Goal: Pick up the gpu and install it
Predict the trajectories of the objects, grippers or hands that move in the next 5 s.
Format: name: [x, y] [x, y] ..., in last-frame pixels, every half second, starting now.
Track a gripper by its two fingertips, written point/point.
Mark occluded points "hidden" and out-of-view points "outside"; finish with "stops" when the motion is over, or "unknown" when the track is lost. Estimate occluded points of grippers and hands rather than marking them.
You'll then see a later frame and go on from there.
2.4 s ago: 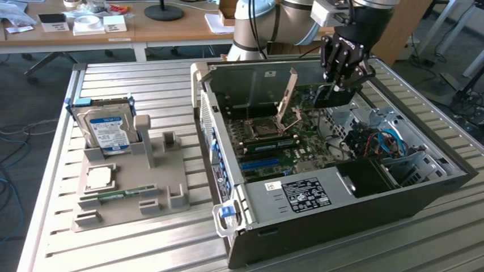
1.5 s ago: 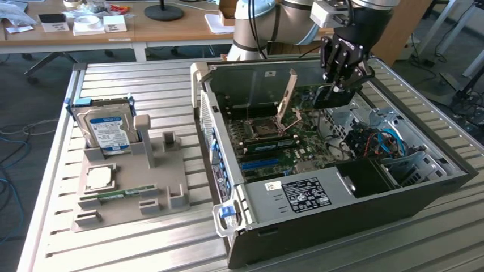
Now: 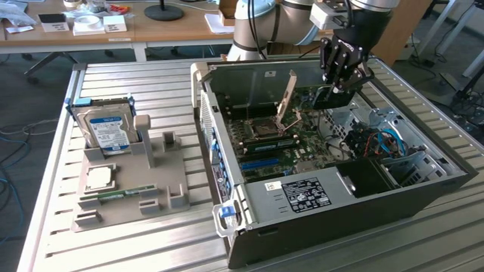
green graphics card with black cooler: [315, 97] [315, 98] [314, 99] [314, 99] [311, 100] [308, 101] [307, 102] [306, 103] [305, 104] stops
gripper: [326, 93]/[330, 98] [326, 93]/[330, 99] [326, 94]/[330, 99] [325, 94]/[330, 99] [323, 95]/[327, 100] [320, 96]/[325, 102] [319, 97]/[323, 102] [319, 97]/[323, 103] [318, 98]/[322, 103] stops

